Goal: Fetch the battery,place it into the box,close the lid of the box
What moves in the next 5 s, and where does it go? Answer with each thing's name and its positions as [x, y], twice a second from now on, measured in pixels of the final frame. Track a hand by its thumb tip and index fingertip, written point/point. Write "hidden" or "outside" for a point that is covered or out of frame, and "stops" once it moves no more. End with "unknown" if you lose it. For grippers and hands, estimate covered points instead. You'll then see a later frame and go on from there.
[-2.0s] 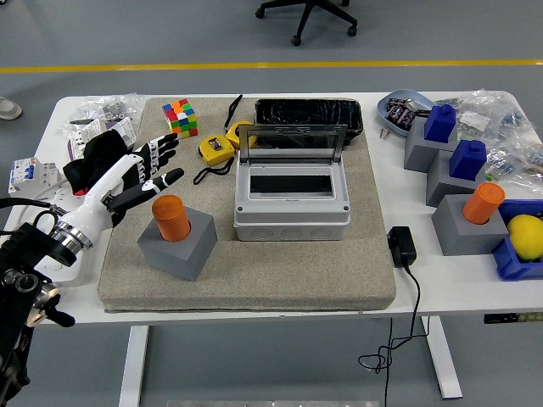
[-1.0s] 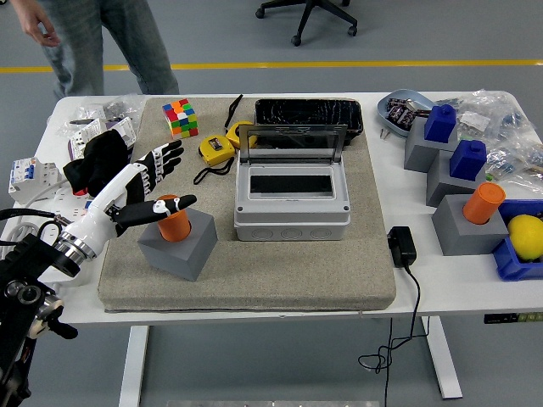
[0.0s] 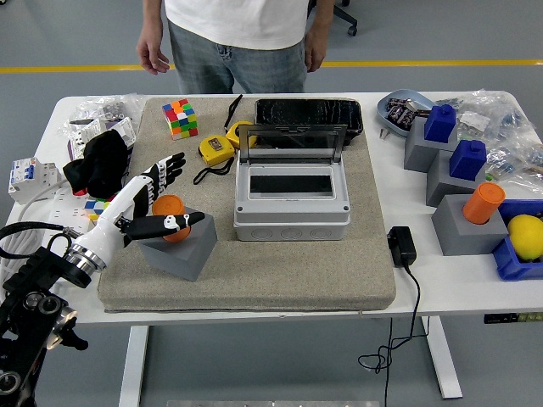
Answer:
orange cylinder battery: [171, 218] [171, 218] [172, 218] [172, 219] [172, 220] [171, 220] [171, 221] [171, 222] [162, 217] [157, 192] [188, 147]
black and white robot hand: [204, 216]/[183, 154] [209, 220]/[189, 160] [208, 221]/[193, 169] [209, 220]/[198, 185] [211, 219]/[197, 194] [211, 217]/[196, 195] [212, 218]/[195, 202] [215, 218]/[186, 198] [201, 200]/[175, 193] [194, 163]/[168, 165] [244, 137]/[210, 123]
human hand on the left: [158, 67]/[165, 71] [211, 52]/[213, 58] [221, 62]/[223, 68] stops
human hand on the right: [307, 65]/[310, 71] [351, 82]/[353, 88] [363, 84]/[361, 91] stops

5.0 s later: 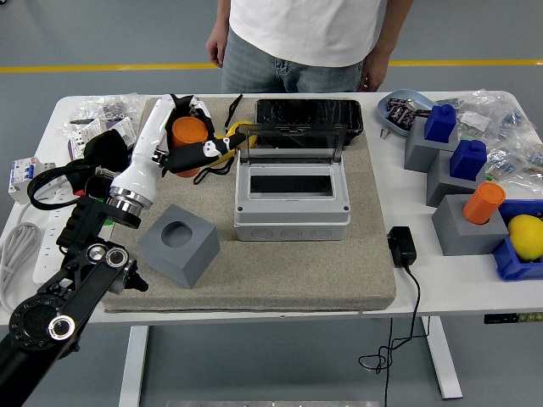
orange cylinder battery: [188, 147] [283, 164] [301, 182] [287, 176] [274, 170] [271, 168] [274, 175] [275, 176] [284, 181] [293, 190] [295, 195]
black and white robot hand: [244, 137]/[210, 123] [345, 173]/[311, 146] [363, 195]/[333, 166] [347, 192]/[319, 160] [332, 187]/[306, 155] [326, 184]/[301, 152] [332, 188]/[305, 159] [333, 191]/[306, 161] [339, 198]/[332, 161] [393, 209]/[390, 174] [359, 97]/[378, 91]
human hand on the right: [361, 85]/[361, 91] [361, 85]/[361, 92] [361, 85]/[361, 92] [361, 85]/[361, 92] [361, 85]/[361, 92] [361, 85]/[360, 92] [361, 85]/[360, 92] [364, 54]/[367, 63] [306, 137]/[327, 148] [304, 149]/[325, 153] [303, 150]/[325, 153]

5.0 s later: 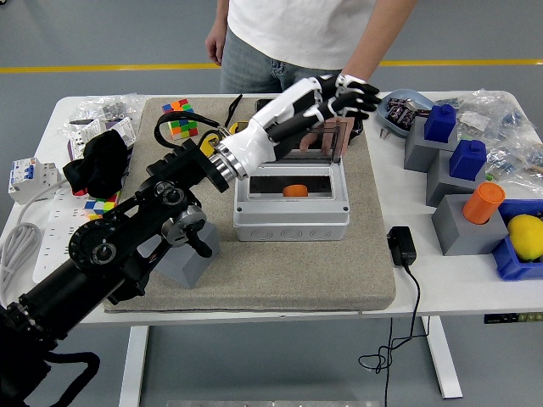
orange cylinder battery: [295, 195] [295, 195] [295, 195] [295, 195] [295, 195] [295, 195] [295, 195] [295, 195] hidden [311, 198] [314, 199]
grey box with transparent lid: [292, 188] [292, 188] [292, 188] [292, 188] [292, 188] [292, 188] [292, 188] [293, 194] [297, 202] stops
black and white robot hand: [359, 97]/[378, 91] [292, 76]/[287, 67] [311, 133]/[291, 97] [329, 158]/[306, 113] [334, 169]/[318, 127] [336, 148]/[322, 101] [315, 159]/[296, 115] [333, 187]/[315, 140] [346, 210]/[333, 164] [351, 224]/[340, 177] [358, 180]/[346, 125]
human hand on the left: [219, 59]/[221, 65] [219, 59]/[221, 65] [218, 58]/[220, 65] [219, 58]/[220, 64] [217, 58]/[219, 64] [217, 60]/[219, 66] [217, 61]/[219, 67] [218, 60]/[220, 67] [218, 59]/[220, 66] [214, 56]/[215, 63] [167, 25]/[168, 31]
human hand on the right: [303, 150]/[325, 153] [304, 150]/[325, 153] [304, 148]/[325, 153] [304, 150]/[325, 153] [304, 150]/[325, 153] [305, 148]/[326, 153] [304, 150]/[325, 153] [307, 143]/[327, 152] [311, 141]/[329, 154] [306, 144]/[326, 153] [303, 152]/[324, 156]

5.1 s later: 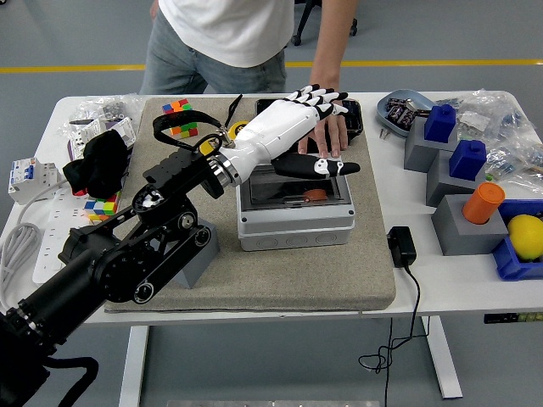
black and white robot hand: [359, 168]/[347, 111] [261, 75]/[267, 42] [166, 70]/[190, 63] [126, 78]/[153, 79] [87, 81]/[117, 90] [87, 88]/[113, 99] [92, 91]/[118, 102] [90, 90]/[117, 101] [89, 90]/[116, 101] [92, 94]/[118, 105] [96, 95]/[121, 106]
human hand on the right: [302, 153]/[324, 157] [143, 51]/[158, 52] outside outside outside outside outside outside outside outside outside

